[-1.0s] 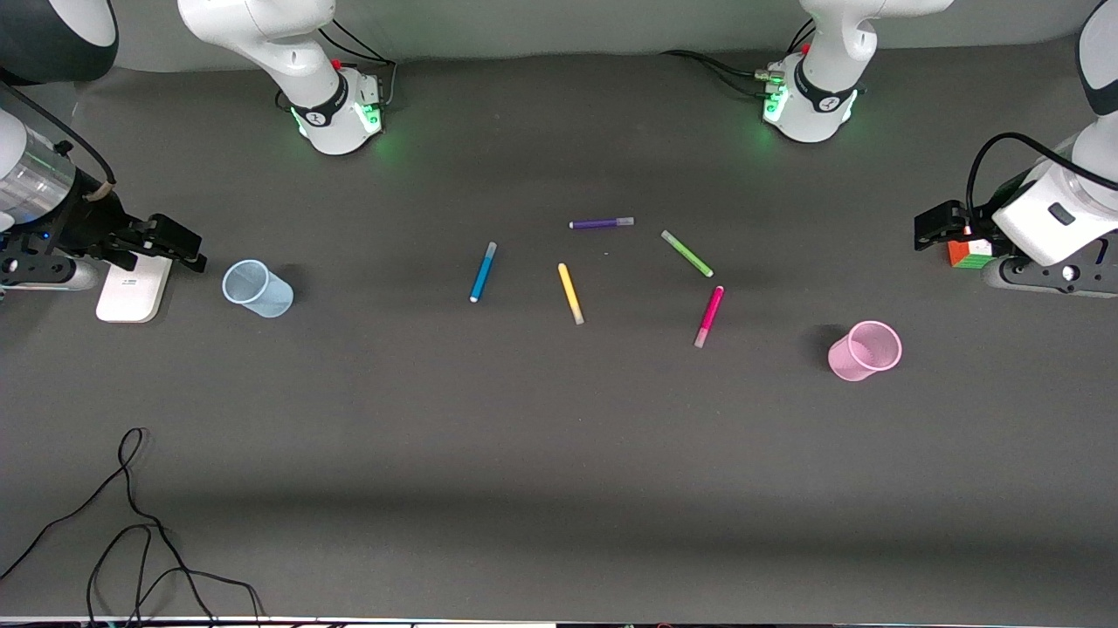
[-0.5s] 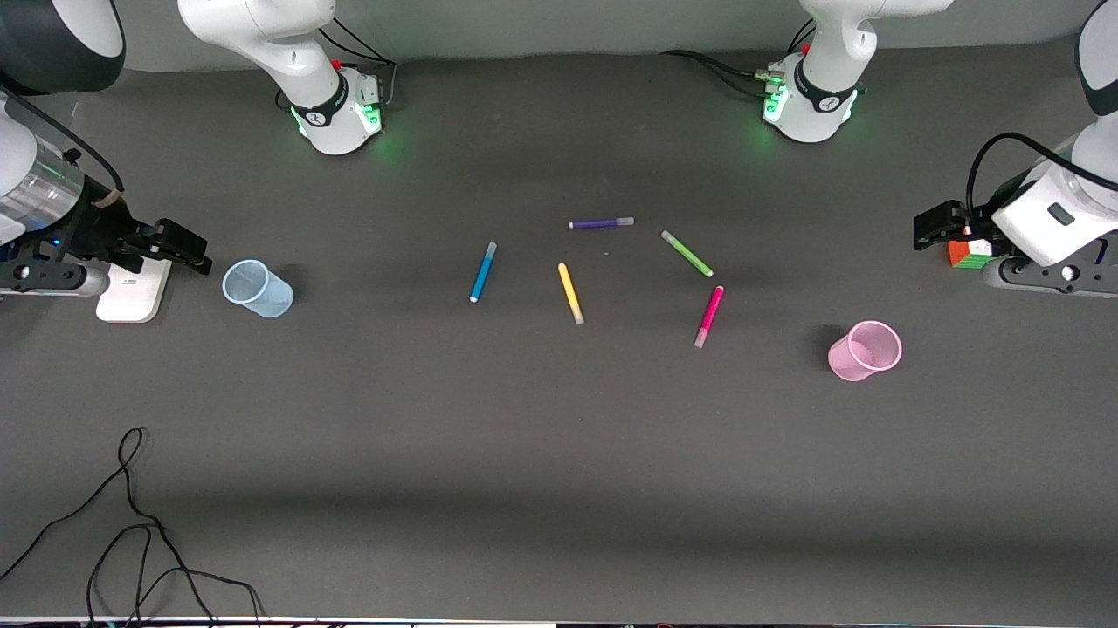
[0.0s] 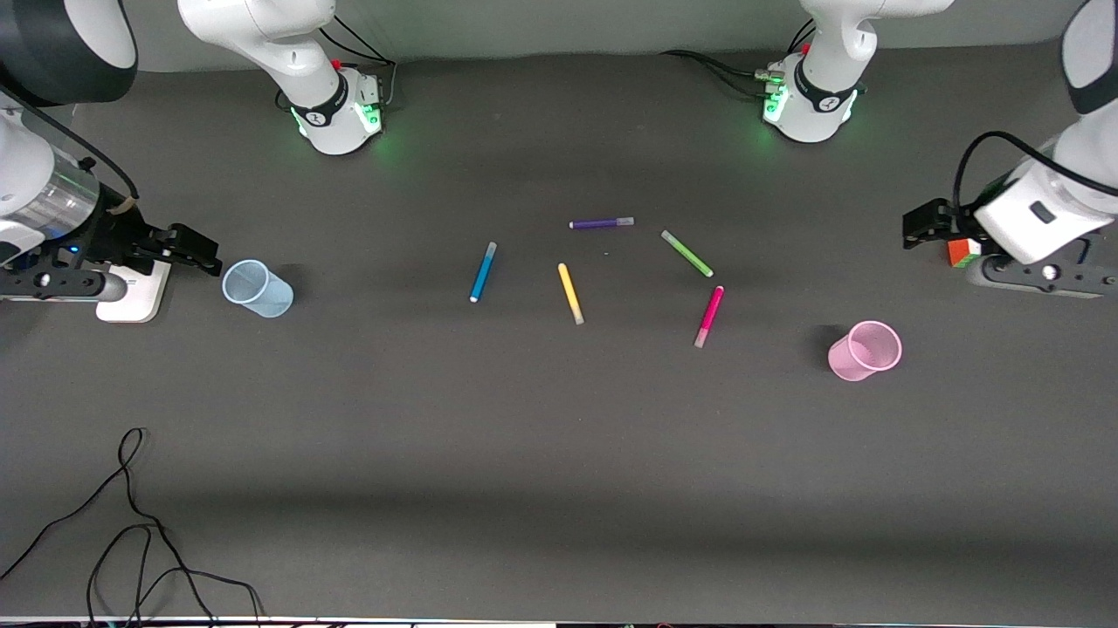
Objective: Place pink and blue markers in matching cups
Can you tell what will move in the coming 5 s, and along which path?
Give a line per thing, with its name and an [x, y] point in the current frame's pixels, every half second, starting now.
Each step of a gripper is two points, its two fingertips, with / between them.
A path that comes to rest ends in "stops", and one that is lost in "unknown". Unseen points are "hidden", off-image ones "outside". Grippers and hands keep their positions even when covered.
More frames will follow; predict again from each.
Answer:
blue marker: [482, 272] [482, 272] [482, 272] [482, 272] [482, 272] [482, 272] [482, 272] [458, 276] [387, 289] [292, 300] [229, 303]
pink marker: [709, 316] [709, 316] [709, 316] [709, 316] [709, 316] [709, 316] [709, 316] [712, 317] [727, 319] [809, 303] [874, 294]
robot's left gripper: [908, 243]/[979, 251] [803, 226]/[867, 248] [752, 235]/[810, 259] [713, 267]/[761, 289] [690, 289]/[733, 309] [684, 295]/[725, 314] [691, 301]/[722, 315] [704, 309]/[712, 312] [721, 312]/[729, 315] [787, 300]/[797, 302] [894, 283]/[906, 283]
robot's right gripper: [155, 269]/[217, 270] [215, 261]/[274, 263] [324, 258]/[375, 265] [395, 270]/[441, 279] [425, 284]/[466, 294] [448, 279]/[487, 293] [462, 282]/[482, 289] [469, 288]/[476, 291] [379, 304]/[388, 306] [248, 325]/[258, 326] [211, 307]/[221, 307]

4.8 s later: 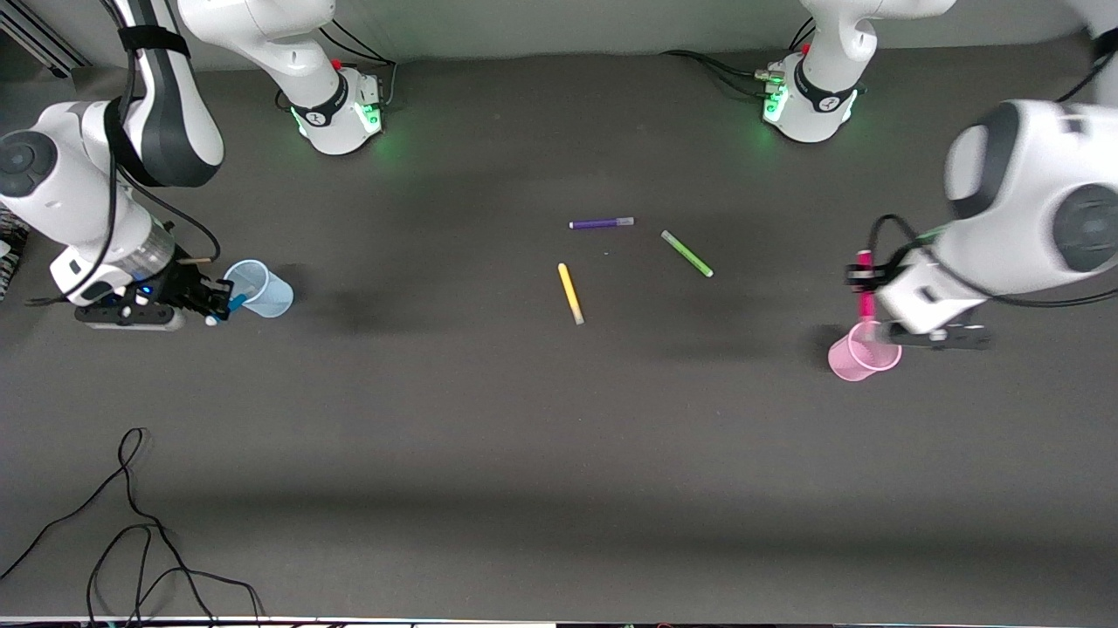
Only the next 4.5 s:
blue marker: [229, 307] [230, 297] [235, 292] [242, 292] stops
pink marker: [866, 291] [887, 298] [896, 310] [880, 326] [871, 337] stops
robot's left gripper: [856, 287]/[868, 288] [907, 286]/[918, 285] [889, 301]/[900, 301] [872, 310]/[882, 310] [861, 313]/[896, 315] [875, 319]/[930, 322] [917, 300]/[981, 303] [926, 271]/[993, 275] [932, 246]/[1002, 252] [925, 242]/[996, 250]
robot's right gripper: [215, 315]/[225, 315] [213, 299]/[222, 299] [219, 295]/[228, 295] [196, 293]/[234, 294] [168, 294]/[222, 292] [150, 269]/[210, 260] [144, 281]/[207, 273] [139, 272]/[203, 267] [166, 278]/[229, 274] [160, 278]/[223, 275]

